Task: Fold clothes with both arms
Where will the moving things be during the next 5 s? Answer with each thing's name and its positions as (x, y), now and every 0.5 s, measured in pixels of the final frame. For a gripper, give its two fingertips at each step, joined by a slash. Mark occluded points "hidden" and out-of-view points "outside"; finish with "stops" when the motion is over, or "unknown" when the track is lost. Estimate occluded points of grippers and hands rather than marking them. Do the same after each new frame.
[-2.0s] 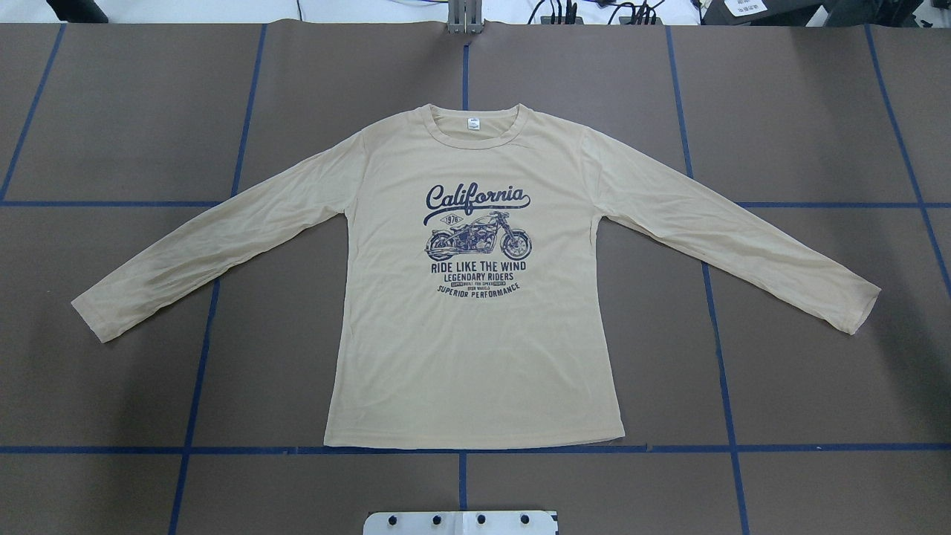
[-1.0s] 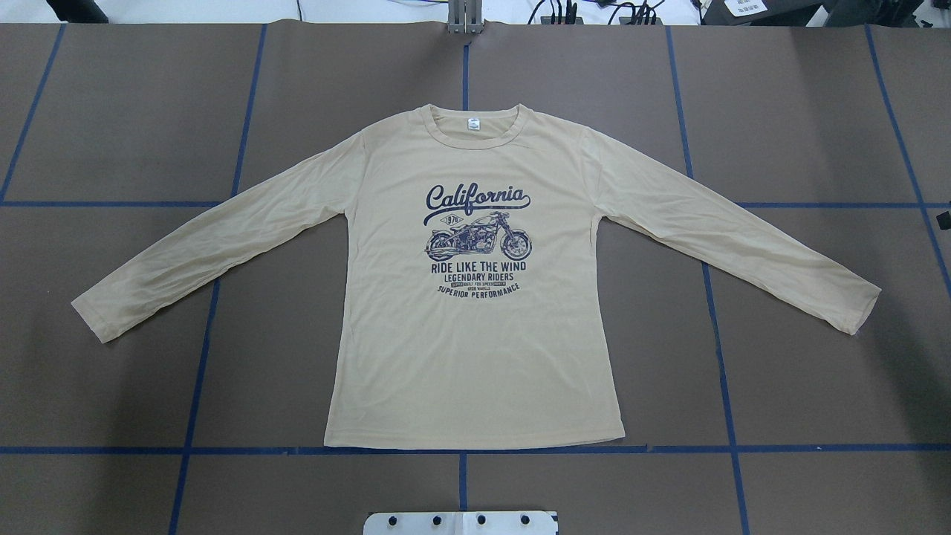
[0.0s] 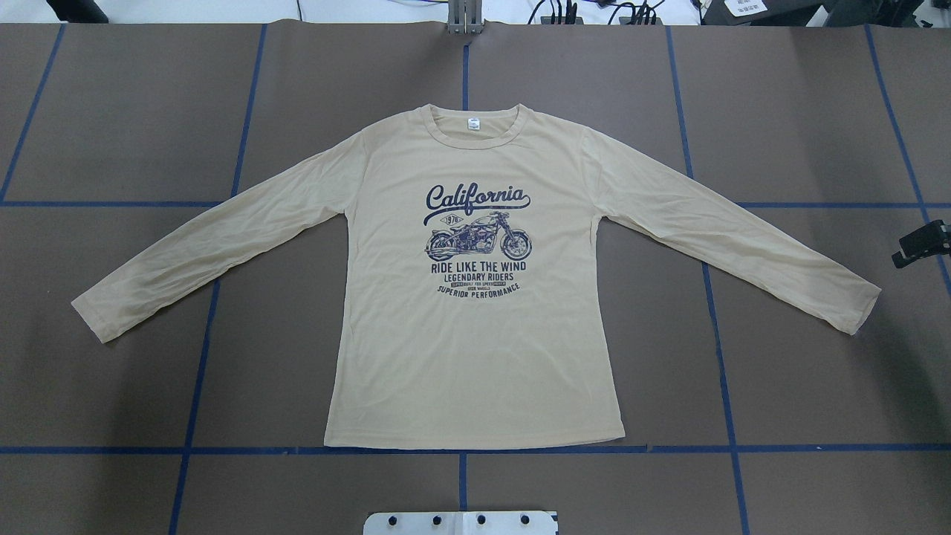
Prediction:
cream long-sleeve printed shirt: (474, 273) (474, 273) (474, 273) (474, 273) (474, 273) (474, 273) (474, 273) (470, 272) (458, 273) (446, 273) (442, 275)
robot's right gripper: (889, 271)/(942, 268) (856, 269)/(906, 264) (853, 275)/(902, 270) (853, 287)/(900, 282) (862, 299)/(900, 295) (874, 296)/(876, 296) (865, 279)/(865, 279) (784, 209)/(784, 209) (627, 135)/(627, 135) (474, 103)/(474, 103) (375, 120)/(375, 120)

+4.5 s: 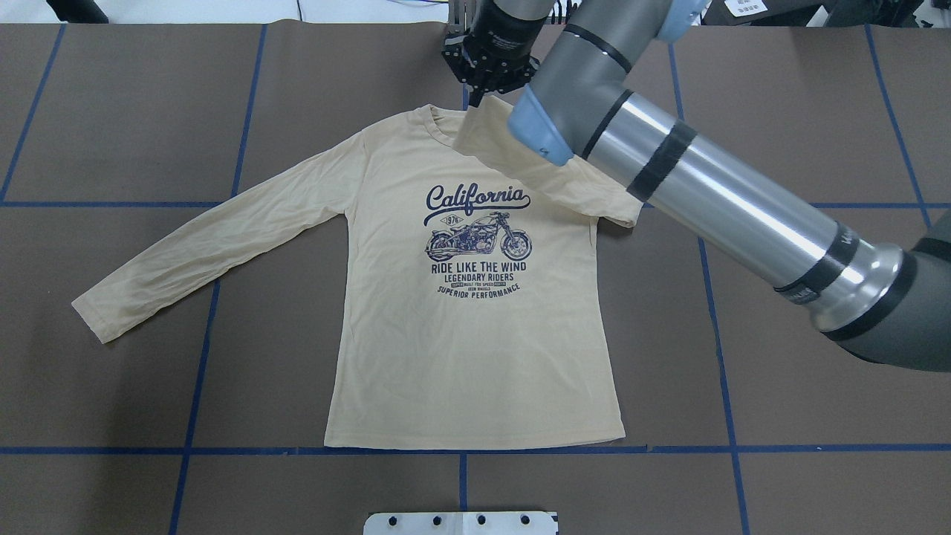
robot's left gripper: outside outside outside outside outside/(4, 211) (2, 257)/(42, 264) (24, 294)/(64, 300) (51, 295)/(83, 300) (63, 295)/(87, 298) stops
robot's right gripper: (473, 103)/(473, 103) (375, 120)/(375, 120) (337, 143)/(337, 143) (307, 143)/(343, 148) (294, 116)/(358, 136) (442, 119)/(499, 143) (542, 132)/(595, 158) (564, 139)/(616, 164) stops

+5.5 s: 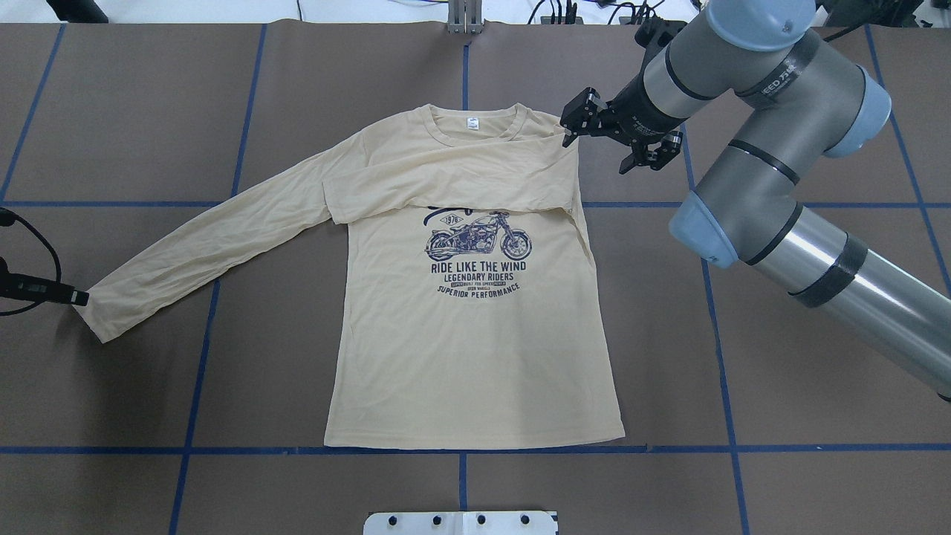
cream long-sleeve printed shirt: (437, 278) (437, 278) (437, 278) (437, 278) (451, 276) (462, 277) (467, 280) stops
robot's left gripper: (70, 298)/(88, 300) (74, 299)/(87, 301) (79, 300)/(79, 300) (112, 282)/(112, 282) (238, 185)/(239, 185) (411, 123)/(412, 123) (514, 108)/(514, 108) (556, 131)/(556, 131) (569, 140)/(570, 139) (547, 154)/(593, 119) (451, 195)/(502, 161)
robot's right gripper: (567, 144)/(619, 168) (567, 143)/(619, 167) (567, 143)/(619, 168) (594, 140)/(646, 166) (667, 132)/(719, 156) (694, 133)/(746, 156) (706, 132)/(758, 154) (707, 133)/(759, 155) (707, 134)/(760, 156) (695, 139)/(747, 162) (614, 217)/(664, 247)

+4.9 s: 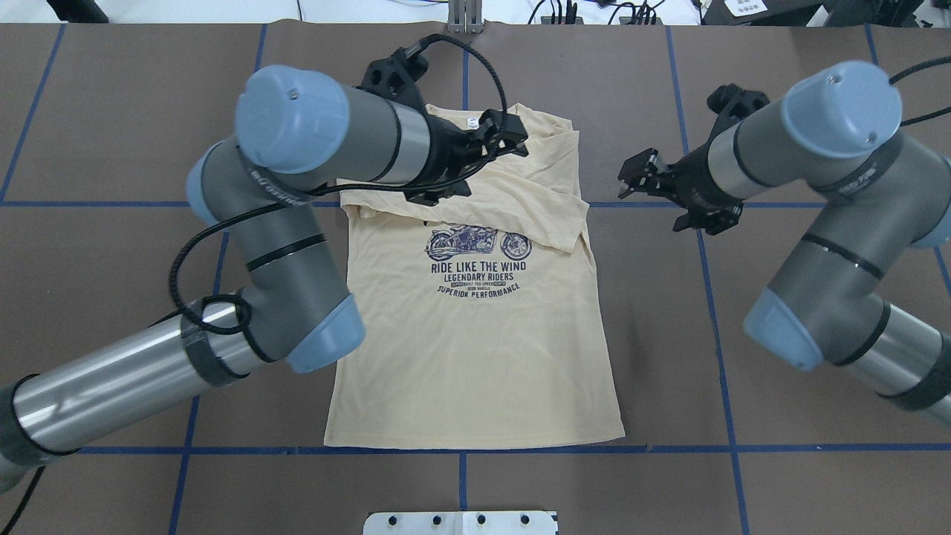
robot's left gripper: (472, 186)/(524, 151) (394, 217)/(443, 189) (388, 221)/(437, 194) (389, 222)/(438, 195) (389, 222)/(438, 195) (389, 222)/(437, 195) (388, 222)/(437, 195) (388, 224)/(437, 197) (355, 283)/(405, 256) (320, 393)/(370, 367) (310, 431)/(352, 412)
robot's right gripper: (626, 196)/(677, 224) (601, 332)/(650, 364) (595, 394)/(640, 429) (597, 404)/(639, 436) (598, 405)/(640, 437) (597, 408)/(636, 438) (603, 413)/(627, 432) (613, 421)/(614, 421) (620, 426)/(620, 426) (626, 430)/(626, 431) (625, 431)/(626, 431)

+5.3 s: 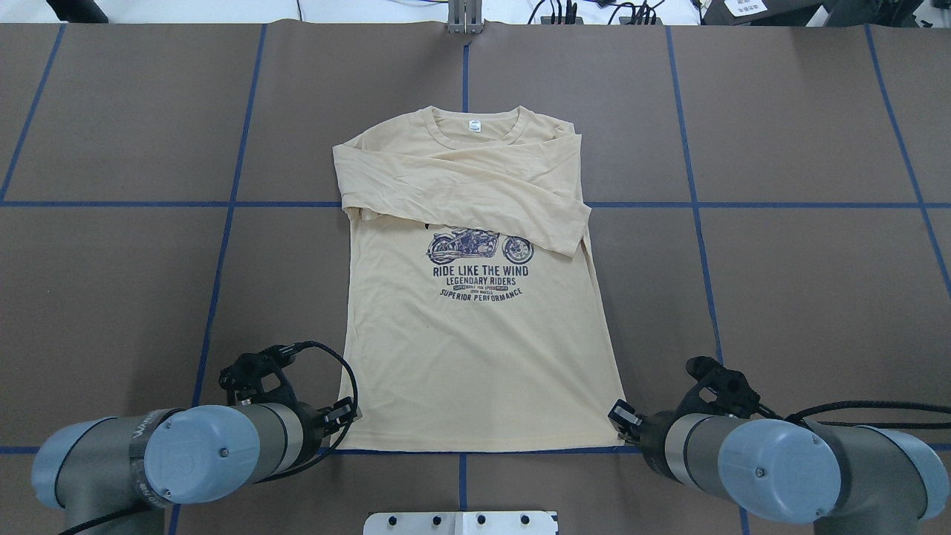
cream long-sleeve printed shirt: (473, 285) (473, 285) (473, 285) (473, 285) (473, 285) (473, 285) (473, 299) (471, 303) (467, 282) (465, 256) (465, 230)
robot's left gripper: (313, 433)/(351, 416) (318, 446)/(352, 431) (322, 451)/(352, 438) (329, 448)/(344, 442) (329, 448)/(341, 442) (334, 445)/(335, 445) (338, 457)/(338, 456) (332, 488)/(332, 487) (327, 430)/(327, 430) (312, 298)/(313, 298) (311, 226)/(311, 226)
robot's right gripper: (625, 431)/(626, 432) (626, 431)/(626, 432) (626, 431)/(627, 432) (625, 430)/(626, 431) (625, 431)/(626, 431) (625, 430)/(626, 431) (622, 432)/(623, 433) (631, 448)/(632, 449) (625, 402)/(626, 403) (617, 260)/(618, 261) (604, 165)/(605, 165)

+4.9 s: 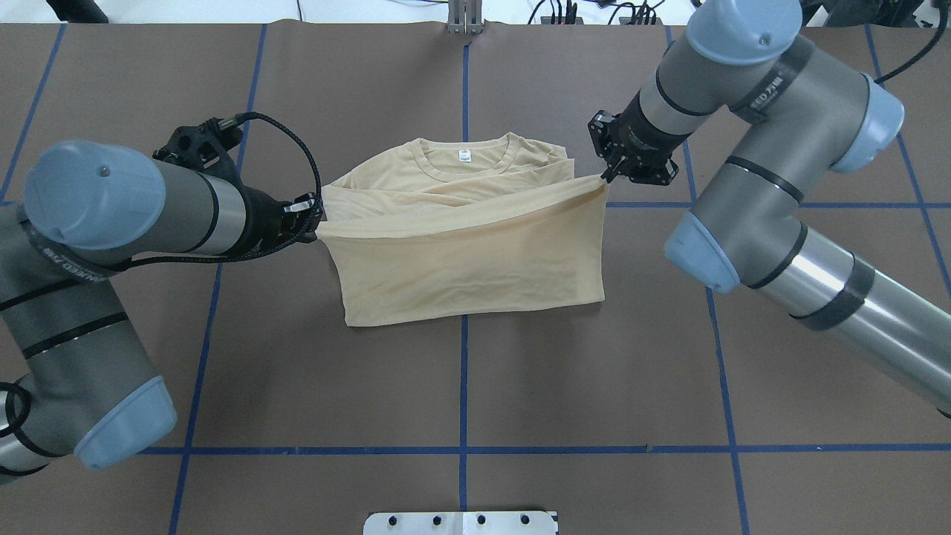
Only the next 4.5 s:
robot's left gripper: (311, 235)/(311, 235) (313, 187)/(313, 187) (315, 168)/(316, 168) (313, 167)/(314, 167) (313, 162)/(313, 162) (313, 162)/(313, 162) (304, 163)/(318, 155) (307, 150)/(327, 139) (301, 155)/(325, 140) (301, 156)/(325, 141)
robot's right gripper: (608, 178)/(609, 179) (590, 128)/(591, 129) (578, 125)/(579, 126) (565, 133)/(565, 134) (567, 136)/(568, 137) (548, 124)/(567, 135) (531, 105)/(572, 130) (554, 138)/(598, 167) (555, 188)/(593, 230) (596, 217)/(627, 261)

